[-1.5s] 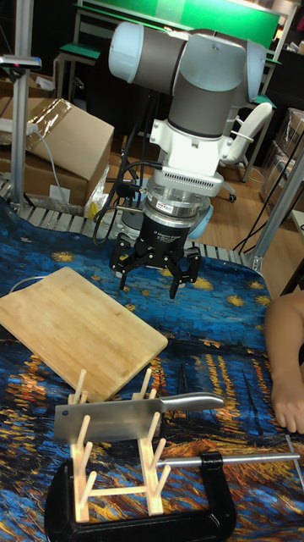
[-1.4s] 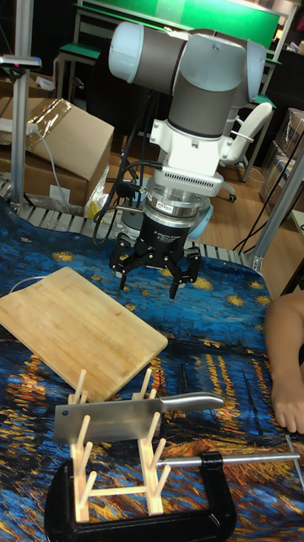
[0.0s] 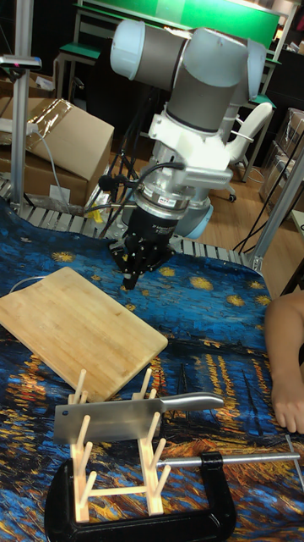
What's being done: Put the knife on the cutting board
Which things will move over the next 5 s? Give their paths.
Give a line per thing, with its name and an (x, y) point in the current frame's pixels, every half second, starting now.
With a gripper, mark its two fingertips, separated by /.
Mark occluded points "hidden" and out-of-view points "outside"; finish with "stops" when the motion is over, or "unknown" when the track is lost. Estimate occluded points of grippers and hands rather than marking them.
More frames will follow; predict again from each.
black two-finger gripper: (128, 289)/(132, 288) (133, 294)/(136, 289) (138, 300)/(140, 290) (141, 305)/(143, 290) (141, 307)/(144, 288) (142, 309)/(144, 287) (145, 308)/(148, 287) (146, 314)/(148, 293) (146, 321)/(149, 299) (147, 328)/(149, 306) (143, 359)/(145, 335)

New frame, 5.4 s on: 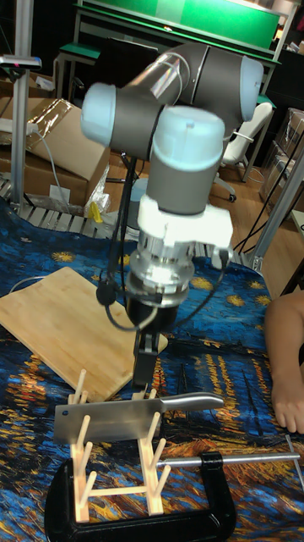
steel cleaver knife: (129, 417) (129, 417) (129, 417) (129, 417) (129, 417) (129, 417) (129, 417) (129, 417) (131, 419) (133, 418) (139, 405)
black two-finger gripper: (139, 388)/(141, 362) (132, 396)/(134, 369) (128, 407)/(130, 379) (124, 417)/(126, 389) (122, 425)/(123, 398) (124, 426)/(122, 399) (125, 427)/(121, 400) (123, 424)/(119, 402) (123, 424)/(120, 411) (123, 421)/(123, 415) (129, 407)/(129, 402)

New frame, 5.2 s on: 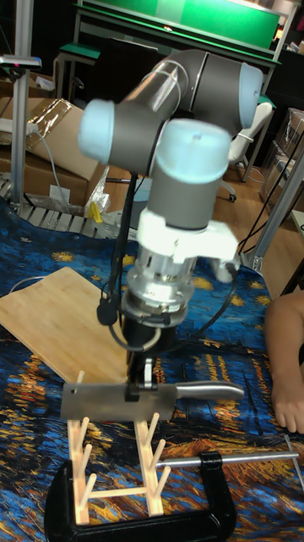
steel cleaver knife: (142, 399) (147, 378) (152, 364) (152, 359) (149, 367) (161, 362) (161, 346) (157, 342) (132, 323) (107, 304) (92, 295)
black two-finger gripper: (132, 401)/(131, 396) (136, 380)/(137, 375) (139, 361)/(140, 357) (136, 352)/(139, 348) (132, 352)/(135, 350) (144, 343)/(148, 340) (148, 335)/(152, 333) (142, 323)/(146, 321) (118, 304)/(122, 303) (94, 286)/(98, 285) (80, 277)/(83, 276)

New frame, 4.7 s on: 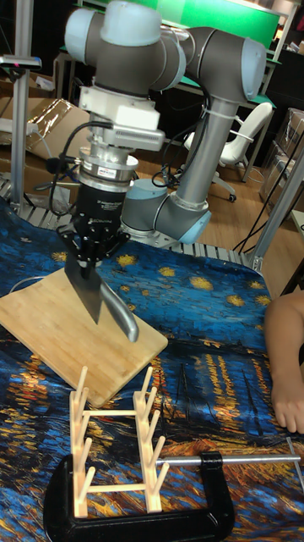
steel cleaver knife: (97, 297) (89, 294) (82, 292) (75, 290) (71, 295) (67, 300) (61, 316) (54, 331) (53, 338) stops
black two-finger gripper: (84, 279)/(88, 278) (77, 276)/(80, 275) (69, 274)/(73, 273) (62, 272)/(66, 271) (59, 275)/(63, 274) (56, 280)/(60, 279) (50, 295)/(54, 294) (45, 310)/(49, 309) (41, 317)/(52, 315) (37, 318)/(60, 314) (39, 317)/(54, 314)

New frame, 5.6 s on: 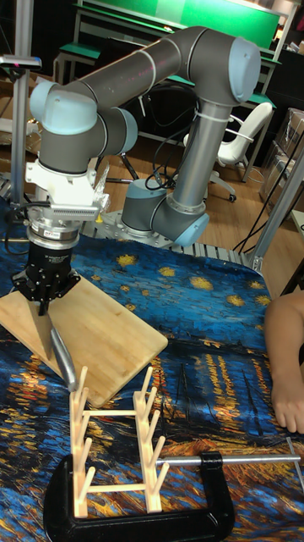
steel cleaver knife: (52, 341) (47, 334) (43, 328) (46, 328) (50, 327) (54, 320) (55, 316) stops
black two-finger gripper: (41, 315)/(45, 314) (37, 309)/(41, 308) (34, 303)/(38, 302) (37, 304)/(41, 303) (39, 304)/(43, 303) (32, 306)/(55, 300) (27, 309)/(65, 300) (30, 310)/(71, 302) (41, 306)/(76, 302) (51, 303)/(81, 302) (65, 297)/(92, 298)

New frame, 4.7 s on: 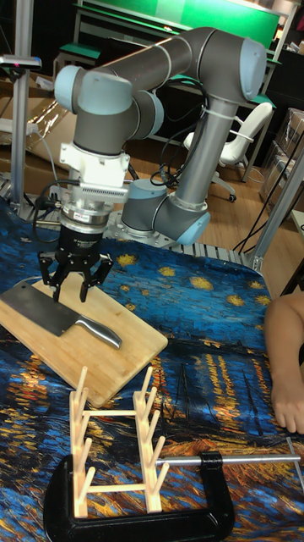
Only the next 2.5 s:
black two-finger gripper: (56, 302)/(83, 301) (74, 293)/(101, 294) (98, 281)/(122, 284) (121, 269)/(144, 274) (125, 266)/(146, 271) (124, 264)/(143, 269)

